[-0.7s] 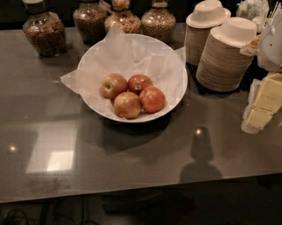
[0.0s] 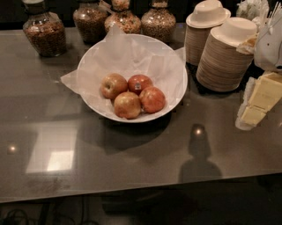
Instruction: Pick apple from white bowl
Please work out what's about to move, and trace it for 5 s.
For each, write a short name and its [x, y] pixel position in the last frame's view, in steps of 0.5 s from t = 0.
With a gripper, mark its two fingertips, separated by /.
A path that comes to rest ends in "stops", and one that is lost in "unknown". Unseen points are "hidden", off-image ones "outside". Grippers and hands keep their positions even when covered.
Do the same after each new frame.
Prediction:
robot gripper: [242, 126]/[238, 49] [215, 117]/[213, 45] [198, 112]/[197, 47] [186, 109]/[185, 52] [176, 105]/[176, 58] [168, 102]/[169, 63] [159, 104]/[161, 64] [152, 107]/[153, 66] [149, 111]/[152, 72] [150, 114]/[154, 77] [151, 114]/[155, 78]

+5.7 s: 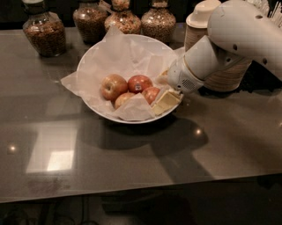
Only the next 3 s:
red apple: [153, 99] [153, 98] [152, 98] [152, 96] [151, 92] [149, 79] [151, 67]
dark red apple with sticker: [140, 86] [139, 85] [139, 85] [139, 86] [140, 87] [146, 89] [147, 91]
red-yellow apple: [114, 87] [114, 88] [114, 88] [114, 88] [115, 89] [122, 89] [123, 88]
robot gripper: [153, 113]/[156, 80] [154, 113]/[153, 86] [153, 112]/[152, 89] [152, 111]/[152, 87] [151, 107]/[151, 81] [149, 95]/[150, 69] [152, 83]/[152, 56]

